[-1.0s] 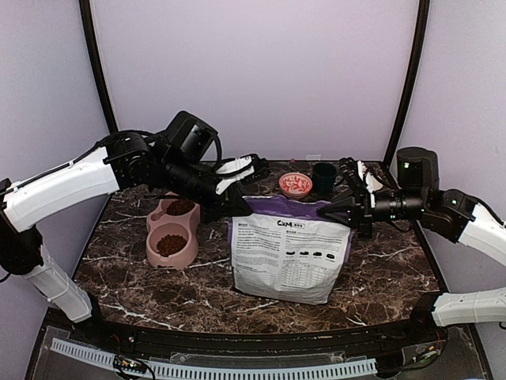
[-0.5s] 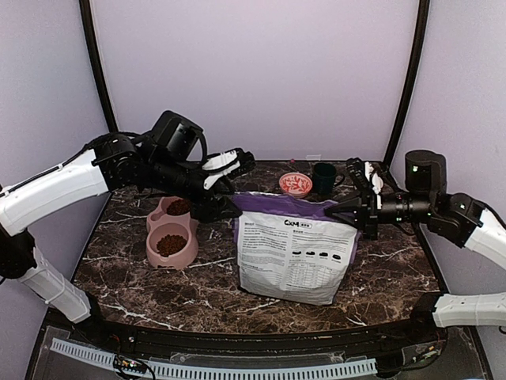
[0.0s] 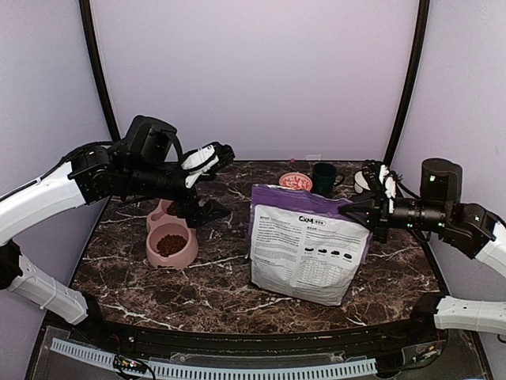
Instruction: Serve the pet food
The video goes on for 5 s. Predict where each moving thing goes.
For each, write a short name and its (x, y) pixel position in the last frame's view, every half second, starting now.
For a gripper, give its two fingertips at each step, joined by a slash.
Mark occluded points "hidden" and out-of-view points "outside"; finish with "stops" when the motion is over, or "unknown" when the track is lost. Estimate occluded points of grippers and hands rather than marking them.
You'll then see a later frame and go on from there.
purple and white pet food bag: (308, 245) (325, 231) (341, 222) (356, 216) (371, 214) (383, 214) (393, 217) (398, 219) stops
robot's left gripper: (215, 177)/(229, 212) (199, 161)/(219, 194) (196, 161)/(217, 193) (194, 160)/(216, 191) (192, 157)/(215, 189) (192, 156)/(214, 188) (191, 156)/(214, 187) (191, 156)/(214, 188) (191, 159)/(215, 189) (173, 161)/(201, 183) (117, 176)/(149, 182)
robot's right gripper: (341, 207)/(341, 207) (361, 194)/(361, 194) (378, 184)/(378, 184) (393, 180)/(393, 180) (406, 177)/(406, 177) (415, 175)/(415, 175) (424, 177)/(424, 177) (433, 159)/(445, 157) (419, 142)/(443, 139) (362, 130)/(384, 126) (334, 159)/(355, 155)

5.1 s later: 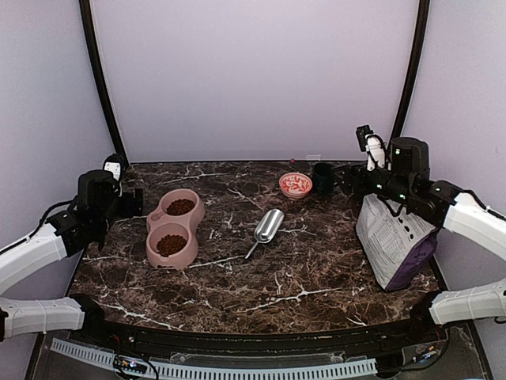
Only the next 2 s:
robot's left gripper: (108, 188)/(141, 191) (98, 210)/(127, 209) (102, 205)/(130, 205) (111, 208)/(138, 208) (111, 206)/(137, 206)
robot's right gripper: (332, 171)/(352, 166) (334, 176)/(355, 171) (342, 168)/(365, 166) (350, 161)/(375, 159) (354, 152)/(379, 150)

